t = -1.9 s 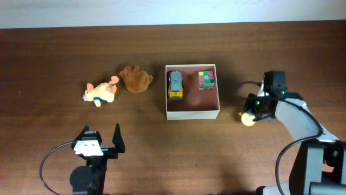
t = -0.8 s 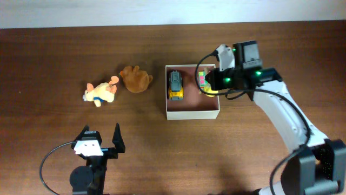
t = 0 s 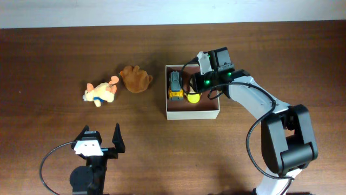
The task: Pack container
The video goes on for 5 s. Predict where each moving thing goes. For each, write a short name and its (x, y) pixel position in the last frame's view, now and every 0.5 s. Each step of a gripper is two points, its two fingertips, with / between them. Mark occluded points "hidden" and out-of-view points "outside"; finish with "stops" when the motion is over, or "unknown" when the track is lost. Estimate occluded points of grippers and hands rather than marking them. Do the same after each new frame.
robot's left gripper: (89, 126)/(117, 125) (89, 126)/(117, 125) (89, 126)/(117, 125) (89, 126)/(117, 125) (88, 125)/(116, 123) (96, 103)/(125, 108) (115, 62)/(138, 68) (135, 71)/(159, 77) (130, 68)/(153, 74) (137, 76)/(146, 78) (140, 76)/(141, 77)
robot's right gripper: (188, 82)/(197, 79) (183, 80)/(194, 77) (209, 57)/(234, 57) (266, 61)/(293, 72) (289, 65)/(315, 81) stops

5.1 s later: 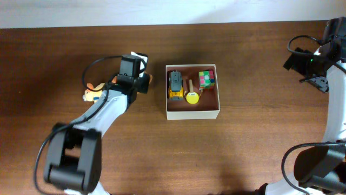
brown plush animal: (137, 79) (152, 69) (195, 90) (203, 97) (206, 99) (203, 100) stops
yellow plush duck: (101, 92) (101, 92) (101, 92) (101, 92) (101, 92) (101, 92) (101, 92) (101, 92) (101, 92) (101, 92) (115, 73)
robot's left gripper: (138, 75)/(139, 75) (152, 70)/(154, 70) (194, 86)/(196, 86) (200, 94)/(202, 94) (197, 92)/(216, 95) (196, 94)/(208, 96) (110, 85)/(141, 80) (90, 91)/(115, 83) (104, 95)/(111, 93) (111, 95)/(111, 95) (119, 75)/(119, 75)

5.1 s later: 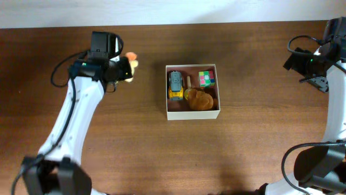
yellow plush duck: (119, 68) (151, 83) (184, 99) (180, 101) (182, 103) stops
robot's left gripper: (124, 70)/(124, 70) (174, 82)/(174, 82) (184, 99)/(184, 99) (172, 99)/(195, 109) (185, 97)/(188, 98) (186, 100)/(186, 100) (187, 104)/(187, 104) (189, 103)/(189, 103) (189, 103)/(189, 103) (192, 93)/(194, 94) (189, 81)/(201, 86)

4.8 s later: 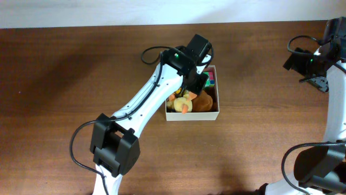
robot's left gripper: (190, 83)/(201, 88) (189, 88)/(191, 89) (177, 94)/(179, 95) (184, 99)/(185, 99) (191, 103)/(191, 103) (192, 102)/(193, 103) (192, 99)/(192, 100) (191, 100)/(191, 100) (192, 94)/(192, 94) (188, 79)/(195, 82) (147, 52)/(180, 64)

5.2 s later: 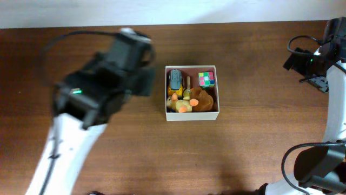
robot's left gripper: (106, 66)/(141, 75) (38, 101)/(80, 95) (68, 107)/(102, 105) (89, 119)/(118, 121) (92, 123)/(120, 125) stops
robot's right gripper: (288, 66)/(314, 82) (288, 66)/(314, 82) (288, 67)/(314, 82) (288, 67)/(314, 82) (288, 67)/(314, 82) (288, 67)/(314, 82) (268, 60)/(296, 72) (256, 74)/(290, 77) (252, 108)/(282, 108) (253, 112)/(283, 110) (250, 112)/(279, 110)

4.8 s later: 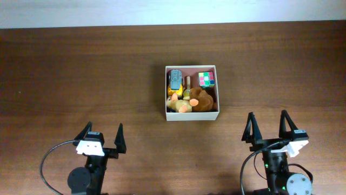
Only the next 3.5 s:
robot's right gripper: (251, 113)/(280, 111) (247, 113)/(275, 111) (242, 119)/(269, 118) stops

